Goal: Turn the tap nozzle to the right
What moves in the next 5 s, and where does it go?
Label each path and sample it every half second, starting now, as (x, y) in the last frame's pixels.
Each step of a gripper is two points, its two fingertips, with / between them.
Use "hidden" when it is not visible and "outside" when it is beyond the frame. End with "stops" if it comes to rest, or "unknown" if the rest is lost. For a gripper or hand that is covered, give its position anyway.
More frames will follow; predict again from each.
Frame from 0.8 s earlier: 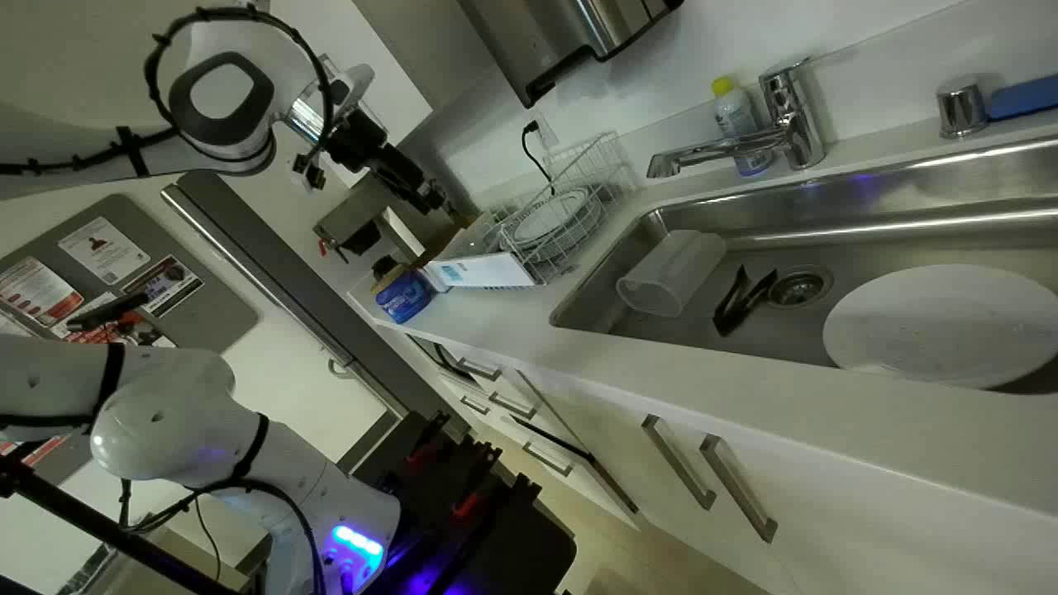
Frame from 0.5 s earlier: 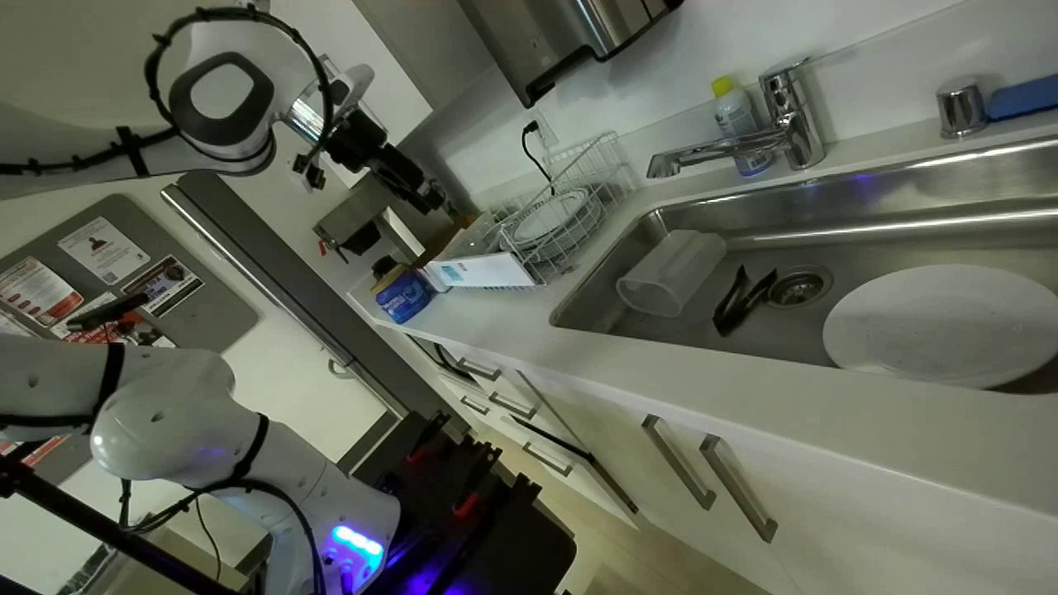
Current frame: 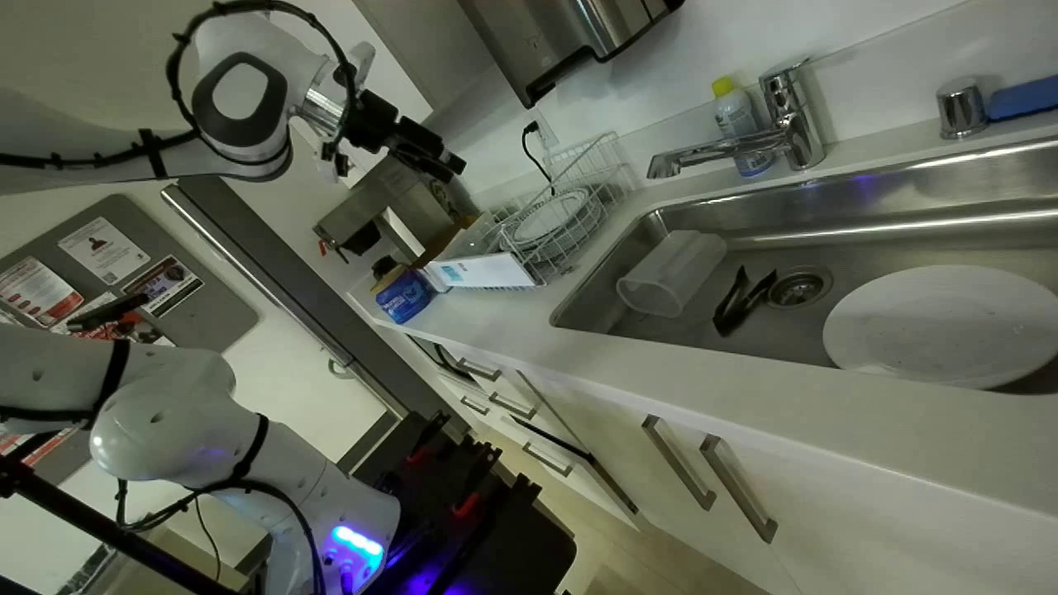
chrome tap nozzle: (717, 152) (717, 152) (717, 152) (717, 152) (717, 152) (718, 152) (723, 151) (729, 151) (738, 149) (771, 141) (790, 136)
gripper: (463, 166)/(450, 177) (540, 143)/(525, 156) (602, 142)/(582, 153) (608, 145)/(587, 156) (616, 145)/(604, 151) (632, 149)/(631, 149) (655, 152)/(655, 152) (674, 154)/(674, 154) (700, 150)/(700, 150) (741, 141)/(741, 142) (763, 139)/(762, 139)

